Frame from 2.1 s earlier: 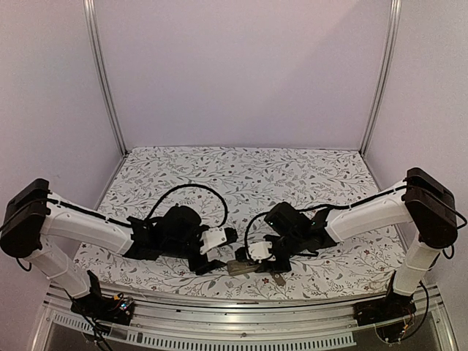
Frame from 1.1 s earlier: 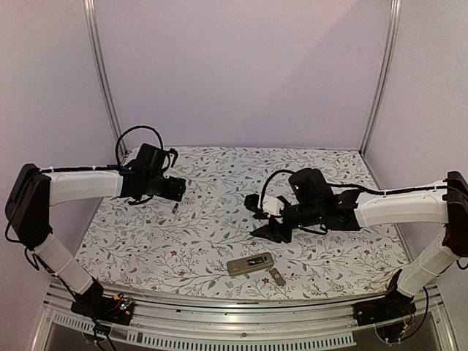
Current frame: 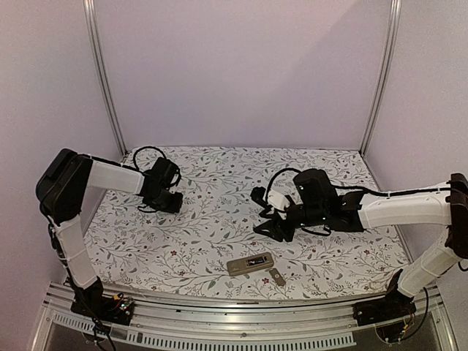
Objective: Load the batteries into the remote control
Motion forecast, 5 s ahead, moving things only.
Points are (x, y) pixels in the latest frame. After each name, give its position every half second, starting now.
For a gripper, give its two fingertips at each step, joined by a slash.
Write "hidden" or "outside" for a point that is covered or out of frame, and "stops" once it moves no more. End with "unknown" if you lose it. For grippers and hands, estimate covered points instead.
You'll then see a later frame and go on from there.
small black battery: hidden hidden (216, 160) (233, 165) (248, 170) (249, 170) (248, 168) (250, 158) (251, 168) (250, 166) (251, 171)
robot's left gripper: (174, 208)/(175, 208) (198, 181)/(199, 182) (223, 165)/(223, 167) (238, 172)/(238, 174) (244, 172)/(245, 174) (247, 173)/(248, 175) (244, 159)/(253, 189) (244, 169)/(254, 190) (249, 166)/(256, 176) (253, 167)/(254, 169) (252, 166)/(253, 167)
robot's right gripper: (255, 230)/(260, 216) (261, 211)/(267, 197) (273, 171)/(276, 152) (276, 175)/(273, 151) (257, 174)/(253, 156) (251, 173)/(248, 161) (247, 167)/(247, 165) (248, 152)/(248, 150) (249, 164)/(250, 162) (247, 170)/(250, 156) (250, 161)/(251, 154)

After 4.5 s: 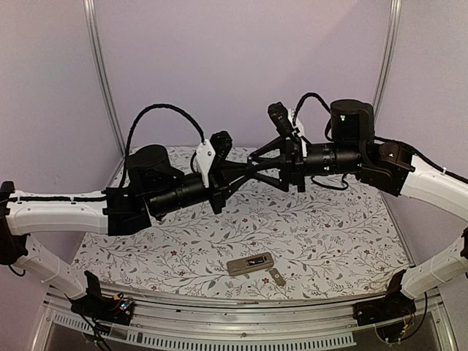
small black battery: (250, 166) (251, 171) (253, 176) (254, 181) (255, 212) (257, 243) (256, 254) (255, 257) stops
robot's left gripper: (252, 168)/(253, 169) (252, 166)/(253, 167) (252, 168)/(253, 169) (242, 186)/(257, 215) (220, 254)/(231, 277) (222, 256)/(232, 279) (222, 255)/(232, 278) (222, 253)/(232, 277) (222, 250)/(232, 274) (221, 248)/(230, 271) (231, 246)/(237, 269)
robot's right gripper: (248, 172)/(251, 157) (250, 159)/(251, 153) (246, 159)/(246, 157) (251, 171)/(252, 169) (257, 230)/(258, 229) (253, 241)/(253, 239) (253, 252)/(253, 251) (251, 255)/(251, 253) (252, 255)/(252, 253) (252, 255)/(252, 253) (255, 256)/(256, 253)

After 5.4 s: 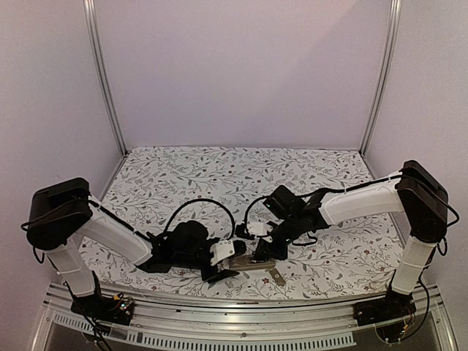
small black battery: (257, 259) (255, 244) (251, 230) (247, 230) stops
robot's left gripper: (233, 252)/(237, 273) (231, 236)/(237, 255) (236, 223)/(239, 236) (244, 226)/(246, 234) (245, 228)/(245, 230) stops
robot's right gripper: (257, 257)/(257, 254) (255, 248)/(255, 246) (247, 233)/(247, 230) (246, 233)/(246, 230) (247, 239)/(247, 225) (257, 223)/(257, 207) (253, 232)/(251, 222) (249, 232)/(248, 225) stops

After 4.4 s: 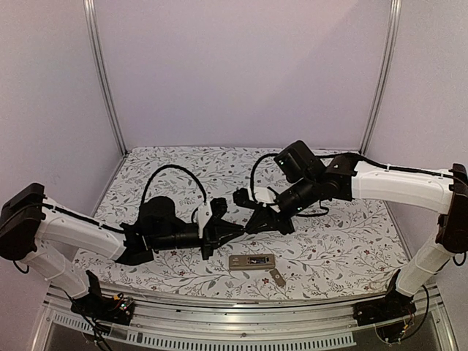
small black battery: (246, 229) (246, 229) (247, 229) (250, 235) (253, 240) (254, 249) (256, 256) stops
robot's left gripper: (242, 230)/(243, 231) (242, 229)/(243, 230) (242, 230)/(243, 231) (241, 227)/(243, 233) (223, 235)/(232, 260) (224, 252)/(230, 275) (226, 254)/(231, 277) (227, 253)/(233, 275) (226, 252)/(231, 274) (239, 258)/(240, 283) (248, 253)/(248, 277)
robot's right gripper: (248, 231)/(247, 229) (248, 231)/(247, 228) (248, 232)/(247, 228) (247, 231)/(247, 229) (255, 242)/(255, 240) (256, 254)/(255, 252) (257, 256)/(257, 254) stops

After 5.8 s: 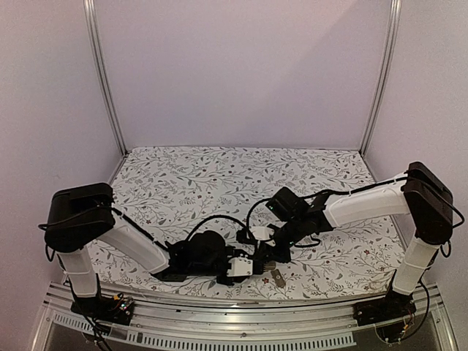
robot's left gripper: (253, 258)/(253, 272) (254, 260)/(253, 272) (253, 260)/(253, 272) (253, 259)/(253, 271) (250, 251)/(251, 266) (249, 249)/(250, 266) (248, 254)/(248, 271) stops
robot's right gripper: (257, 261)/(257, 258) (259, 261)/(259, 258) (260, 263)/(259, 259) (259, 263)/(259, 260) (259, 260)/(259, 258) (261, 259)/(261, 257) (259, 259)/(259, 257) (258, 263)/(258, 261) (259, 248)/(259, 246) (259, 252)/(260, 250) (260, 256)/(260, 255)

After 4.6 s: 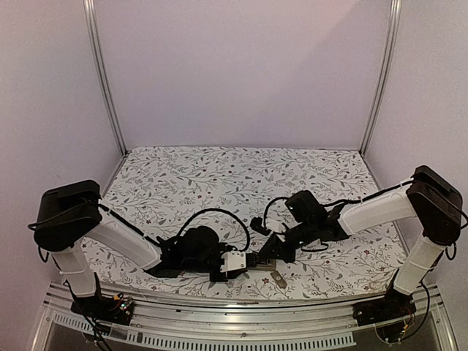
robot's left gripper: (245, 256)/(245, 270) (245, 255)/(246, 269) (248, 254)/(249, 266) (249, 251)/(249, 259) (250, 253)/(250, 260) (253, 258)/(253, 260) (254, 257)/(254, 259) (254, 255)/(254, 257) (252, 253)/(252, 255) (250, 254)/(250, 256) (246, 256)/(247, 257)
robot's right gripper: (261, 255)/(261, 253) (259, 257)/(259, 255) (257, 258)/(257, 256) (260, 259)/(261, 257) (260, 260)/(260, 258) (260, 262)/(260, 261) (259, 266)/(260, 258) (266, 264)/(272, 251) (272, 263)/(281, 251) (268, 265)/(275, 251) (266, 271)/(268, 255)

